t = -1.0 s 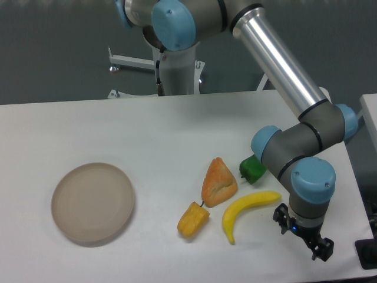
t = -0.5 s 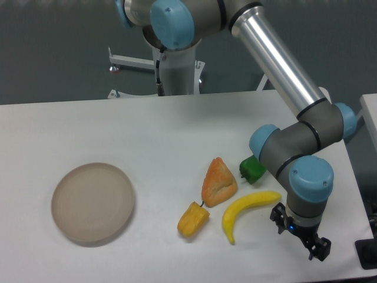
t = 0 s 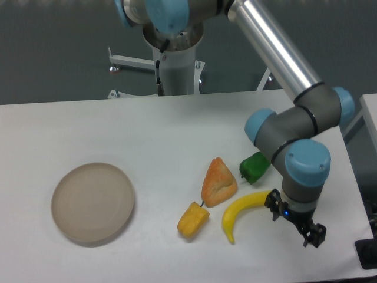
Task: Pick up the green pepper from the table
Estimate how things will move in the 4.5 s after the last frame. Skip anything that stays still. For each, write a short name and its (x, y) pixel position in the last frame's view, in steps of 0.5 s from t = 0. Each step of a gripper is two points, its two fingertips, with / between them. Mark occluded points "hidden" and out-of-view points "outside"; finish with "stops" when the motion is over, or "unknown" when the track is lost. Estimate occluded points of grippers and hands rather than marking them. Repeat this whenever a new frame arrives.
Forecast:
green pepper: (255, 167) (255, 167) (255, 167) (255, 167) (255, 167) (255, 167) (255, 167) (264, 169) (289, 176) (304, 179)
gripper: (306, 243)/(277, 219) (291, 209)/(264, 186) (285, 177)/(262, 154) (283, 172)/(261, 150) (276, 171)/(254, 149) (270, 171)/(248, 150) (262, 170)/(249, 158) (270, 170)/(262, 162) (297, 179)/(288, 171) (313, 180)/(303, 172)

